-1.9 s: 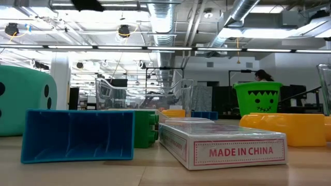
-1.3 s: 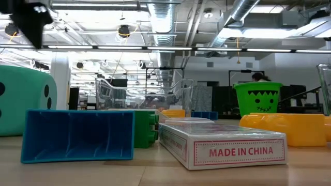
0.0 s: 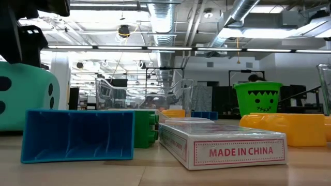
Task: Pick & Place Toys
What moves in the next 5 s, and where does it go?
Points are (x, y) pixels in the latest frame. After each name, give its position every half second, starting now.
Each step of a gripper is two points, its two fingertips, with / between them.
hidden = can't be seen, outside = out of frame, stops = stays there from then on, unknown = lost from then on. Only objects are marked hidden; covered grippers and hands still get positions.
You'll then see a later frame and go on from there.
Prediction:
teal foam die: (21, 97) (14, 101) (15, 100) (15, 100) stops
robot's left gripper: (33, 82)/(9, 64) (25, 70)/outside (23, 85)/outside (23, 90)/outside (39, 75)/(18, 56) (27, 84)/outside (26, 79)/outside (28, 79)/outside (28, 80)/outside (32, 80)/outside (26, 102)/outside

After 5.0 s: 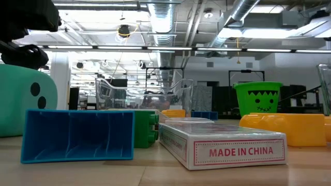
teal foam die: (18, 101) (60, 65) (102, 29) (136, 0) hidden hidden hidden hidden hidden hidden hidden
robot's left gripper: (26, 102)/outside (32, 101)/outside (95, 42)/(94, 16) outside outside outside outside outside outside outside outside

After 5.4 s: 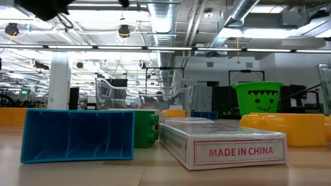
teal foam die: hidden (228, 5) (277, 16) hidden hidden hidden hidden hidden hidden hidden hidden
robot's right gripper: outside outside outside/(265, 18) outside outside outside outside outside outside outside outside

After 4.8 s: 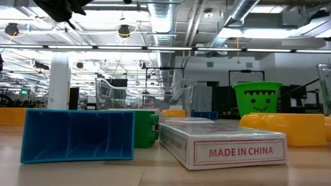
yellow toy block: (19, 116) (19, 116) (19, 116) (19, 116) (19, 116) (19, 116) (19, 116) (19, 116) (26, 113) (32, 112) (31, 117)
robot's left gripper: outside outside (93, 31)/(78, 4) (50, 75)/(35, 62) (42, 101)/(16, 104) (53, 107)/(32, 113) (47, 113)/(24, 118) (45, 114)/(27, 117) (46, 117)/(33, 120) (52, 110)/(42, 111) (61, 91)/(60, 90)

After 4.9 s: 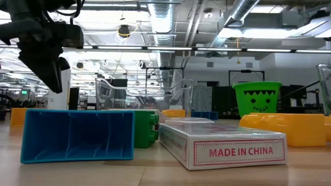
yellow toy block: (31, 117) (31, 117) (31, 117) (31, 117) (33, 116) (65, 88) (126, 35) (128, 61) (130, 78) (133, 100) (131, 112)
robot's left gripper: (60, 92)/(58, 91) (51, 100)/(44, 93) (39, 113)/(29, 109) (34, 125)/(27, 128) (34, 126)/(29, 128) (69, 107)/(62, 97) (138, 51)/(140, 41) (131, 72)/(138, 68) (127, 85)/(134, 82) (126, 85)/(135, 82) (132, 78)/(137, 69)

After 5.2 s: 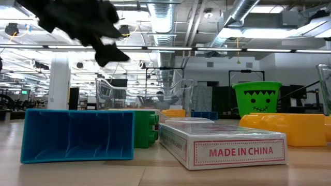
small pale gray block: hidden hidden hidden hidden hidden (0, 123) (30, 95) (105, 27) (138, 49) (141, 78) (141, 78)
robot's left gripper: (128, 59)/(120, 37) (56, 44)/(2, 1) (37, 89)/outside (14, 126)/outside (16, 136)/outside (7, 139)/outside (12, 132)/outside (119, 27)/(111, 16) (143, 52)/(147, 49) (143, 79)/(146, 78) (143, 76)/(146, 75)

